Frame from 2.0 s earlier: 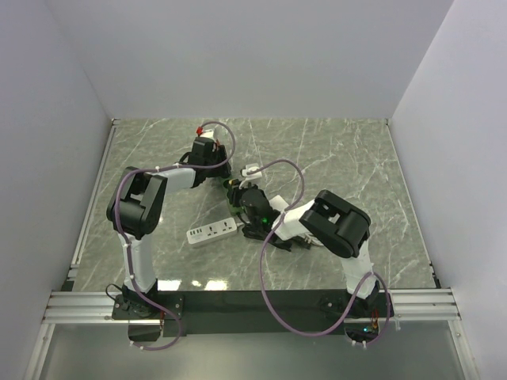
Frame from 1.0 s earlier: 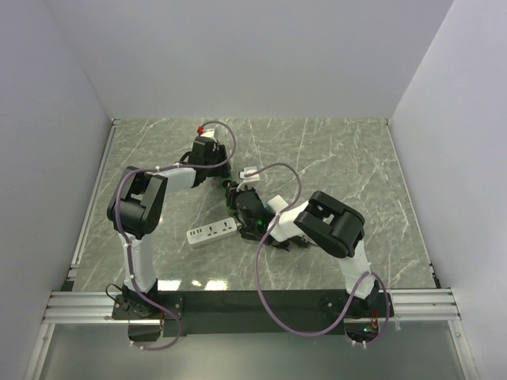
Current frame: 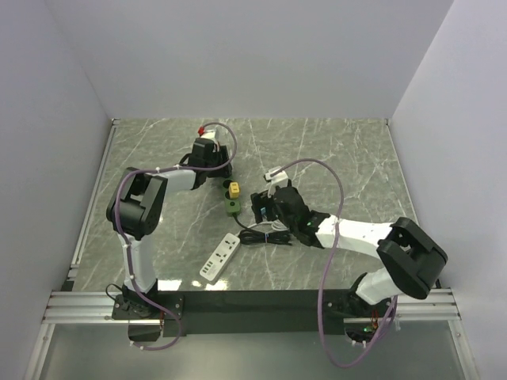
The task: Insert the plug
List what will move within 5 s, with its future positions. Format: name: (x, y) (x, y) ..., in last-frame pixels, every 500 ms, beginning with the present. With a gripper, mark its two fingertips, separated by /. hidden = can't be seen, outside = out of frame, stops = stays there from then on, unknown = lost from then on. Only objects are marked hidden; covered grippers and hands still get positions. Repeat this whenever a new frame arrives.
teal plug adapter: (263, 211) hidden hidden hidden (259, 175) (256, 175) (253, 176) (256, 175) (258, 175) (252, 169) (247, 180)
robot's left gripper: (218, 170)/(232, 168) (215, 173)/(234, 172) (209, 172)/(229, 171) (217, 163)/(235, 164) (238, 169)/(250, 176) (244, 170)/(253, 178) (249, 173)/(255, 179) (252, 176)/(255, 179) (256, 177)/(258, 179) (248, 168)/(250, 170) (244, 178)/(246, 182)
robot's right gripper: (252, 207)/(273, 198) (252, 218)/(269, 207) (253, 215)/(262, 209) (258, 197)/(268, 191) (253, 183)/(264, 177) (250, 183)/(261, 176) (247, 184)/(258, 177) (250, 183)/(262, 176) (252, 186)/(265, 178) (249, 199)/(270, 180) (261, 193)/(276, 173)

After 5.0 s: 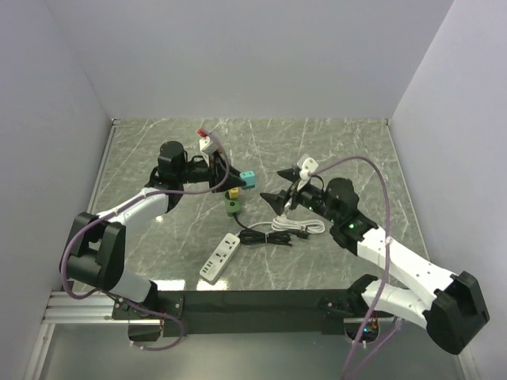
teal plug adapter: (247, 180) (250, 195) (251, 195) (252, 195) (255, 187) (266, 172) (249, 167) (234, 161) (228, 158) hidden hidden
robot's left gripper: (244, 178)/(246, 183) (247, 193)/(247, 198) (249, 194)/(249, 199) (250, 195)/(249, 200) (249, 182)/(251, 201) (236, 167)/(245, 182) (214, 157)/(231, 161) (201, 163)/(219, 160) (195, 164)/(212, 159) (199, 165)/(216, 160) (213, 171)/(230, 168)
robot's right gripper: (261, 193)/(276, 172) (250, 198)/(259, 179) (248, 204)/(252, 189) (249, 201)/(251, 193) (251, 195)/(253, 188) (264, 175)/(269, 169) (246, 172)/(251, 167) (228, 162)/(234, 159) (225, 159)/(232, 157) (222, 160)/(229, 158) (238, 173)/(245, 171)

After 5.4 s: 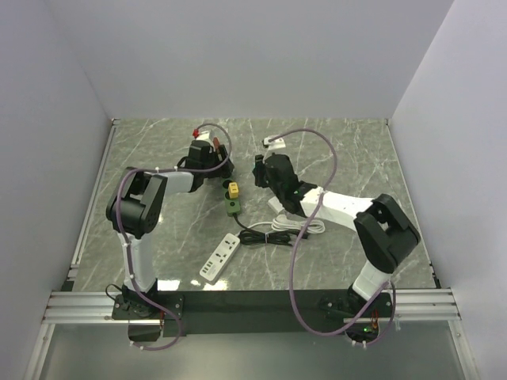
teal plug adapter: hidden (266, 168) (264, 181) (252, 199) (255, 205) (278, 182) (283, 183) (283, 184) (282, 185) (293, 182) (290, 186)
white power strip: (219, 257) (219, 257) (219, 257) (219, 257) (219, 258) (219, 258) (219, 259) (227, 259) (244, 234) (260, 213) (260, 213)
green power strip: (228, 184) (234, 182) (235, 181) (249, 183) (253, 183) (253, 183) (253, 183) (253, 183) (259, 174) (268, 161) (269, 160)
yellow plug adapter: (234, 190) (238, 187) (239, 187) (250, 189) (253, 190) (253, 190) (253, 190) (253, 190) (262, 180) (275, 163) (276, 163)
bundled black cord: (269, 237) (269, 237) (269, 237) (271, 241) (271, 241) (271, 241) (271, 241) (272, 241) (286, 235) (296, 222) (298, 220)
coiled white cord: (296, 226) (296, 226) (296, 226) (296, 226) (296, 226) (296, 226) (296, 226) (296, 226) (302, 223) (309, 217) hidden
white cube adapter: (279, 203) (279, 203) hidden hidden hidden (279, 203) (279, 203) (279, 203) (281, 201) (297, 186) (296, 184)
robot's left gripper: (217, 170)/(233, 166) (225, 165)/(227, 165) (228, 165)/(228, 165) (245, 169)/(245, 169) (223, 187)/(243, 185) (217, 217)/(239, 219) (217, 241)/(241, 247) (225, 241)/(239, 245) (241, 220)/(255, 223) (259, 199)/(272, 201) (255, 205)/(277, 210)
robot's right gripper: (255, 170)/(262, 169) (264, 171)/(271, 170) (261, 183)/(268, 181) (247, 203)/(253, 199) (249, 213)/(255, 208) (278, 178)/(285, 174) (280, 185)/(287, 181) (279, 186)/(286, 182) (278, 188)/(285, 184) (288, 184)/(295, 182) (289, 185)/(296, 184)

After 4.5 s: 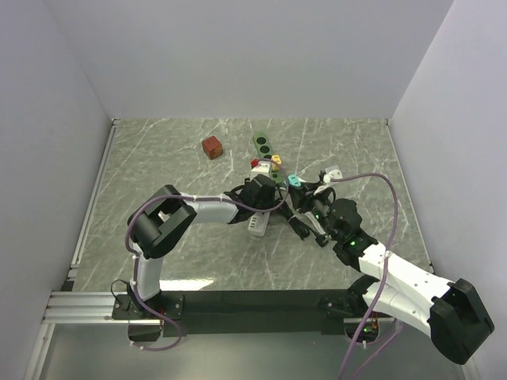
teal plug adapter: (294, 182) (290, 186) (284, 190) (276, 191) stops
white power strip: (261, 212) (260, 213) (260, 214) (260, 214) (260, 214) (264, 216) (270, 217) stops
robot's left gripper: (259, 199)/(272, 201) (255, 205)/(277, 210) (240, 219)/(260, 224) (236, 216)/(250, 218) (234, 216)/(247, 218) (247, 223)/(259, 225) (253, 227)/(264, 230) stops
robot's right gripper: (288, 184)/(295, 182) (289, 185)/(296, 184) (279, 195)/(287, 194) (273, 194)/(281, 192) (271, 194)/(279, 193) (270, 198)/(278, 197) (273, 200)/(280, 200) (272, 198)/(280, 197) stops

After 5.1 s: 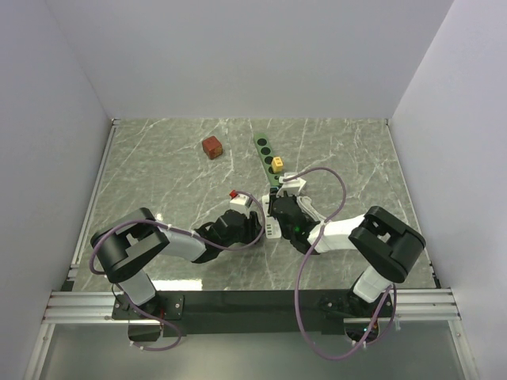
teal plug adapter: (274, 193) (273, 196) (269, 195) (269, 195) (270, 195) (265, 195) (262, 195) (259, 195) (260, 196) (262, 198) (260, 192)
white power strip: (272, 217) (270, 218) (269, 218) (268, 218) (268, 218) (263, 218) (259, 218) (256, 218) (257, 219) (257, 220) (254, 211)
robot's left gripper: (254, 227)/(264, 230) (254, 227)/(264, 230) (254, 228)/(264, 230) (247, 227)/(264, 232) (255, 224)/(271, 228) (251, 225)/(268, 229) (251, 225)/(262, 227) (250, 224)/(259, 225) (251, 225)/(260, 227) (252, 232)/(261, 234) (241, 229)/(251, 230)
robot's right gripper: (271, 195)/(279, 194) (270, 199)/(277, 198) (267, 199)/(274, 198) (266, 199)/(274, 199) (266, 200)/(274, 200) (261, 201)/(269, 201) (258, 202)/(266, 202) (257, 202)/(264, 203) (257, 203)/(265, 203) (255, 211)/(272, 210) (264, 217)/(283, 213)

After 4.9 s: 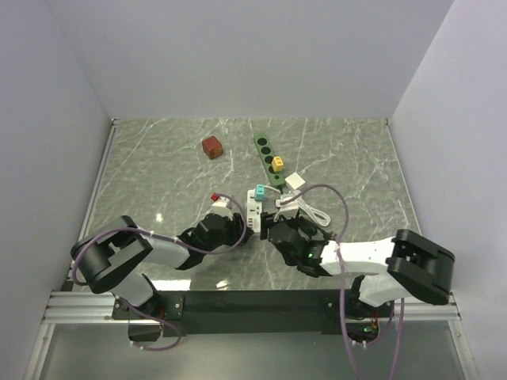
robot's left gripper: (243, 229)/(252, 230) (241, 228)/(250, 230) (236, 226)/(255, 230) (223, 208)/(245, 211) (195, 173)/(217, 170) (179, 159)/(199, 155) (178, 162)/(198, 158) (178, 163)/(198, 159) (179, 162)/(198, 159) (179, 162)/(199, 159) (186, 161)/(205, 161)
robot's right gripper: (262, 218)/(281, 215) (261, 204)/(279, 201) (275, 182)/(292, 181) (291, 174)/(309, 174) (286, 180)/(305, 180) (283, 176)/(304, 176) (283, 180)/(305, 181) (284, 184)/(305, 186) (288, 188)/(309, 190) (286, 182)/(306, 182) (285, 179)/(300, 179)

